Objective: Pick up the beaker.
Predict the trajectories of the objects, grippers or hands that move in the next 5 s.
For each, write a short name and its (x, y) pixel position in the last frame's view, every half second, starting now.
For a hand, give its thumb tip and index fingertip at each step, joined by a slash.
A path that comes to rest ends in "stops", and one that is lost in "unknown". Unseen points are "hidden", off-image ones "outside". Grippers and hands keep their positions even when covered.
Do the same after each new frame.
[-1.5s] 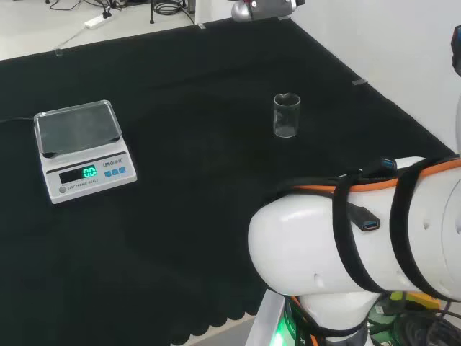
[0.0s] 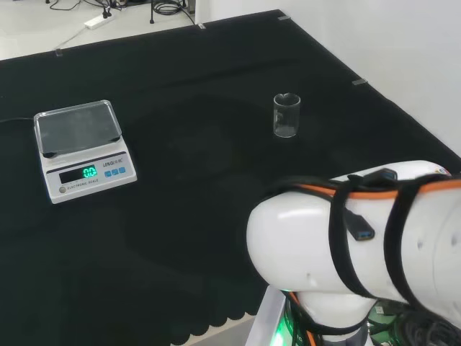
white robot hand: outside (242, 25)/(259, 1) (250, 52)/(268, 8) (245, 72)/(258, 31) (230, 87)/(242, 48) (231, 93)/(244, 54) (249, 95)/(263, 59) (257, 97)/(272, 63) (261, 110)/(276, 77) (265, 118)/(279, 86) (267, 124)/(278, 96)

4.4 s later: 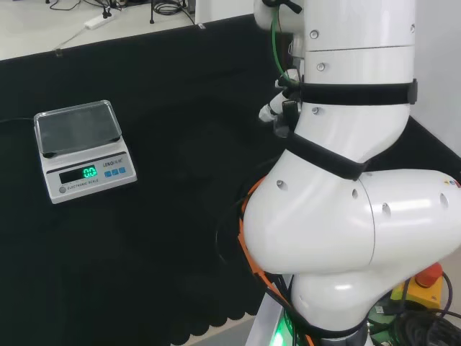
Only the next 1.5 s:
white robot hand: (264, 116)/(279, 84) (267, 124)/(278, 94) (269, 123)/(279, 102) (267, 120)/(277, 99)

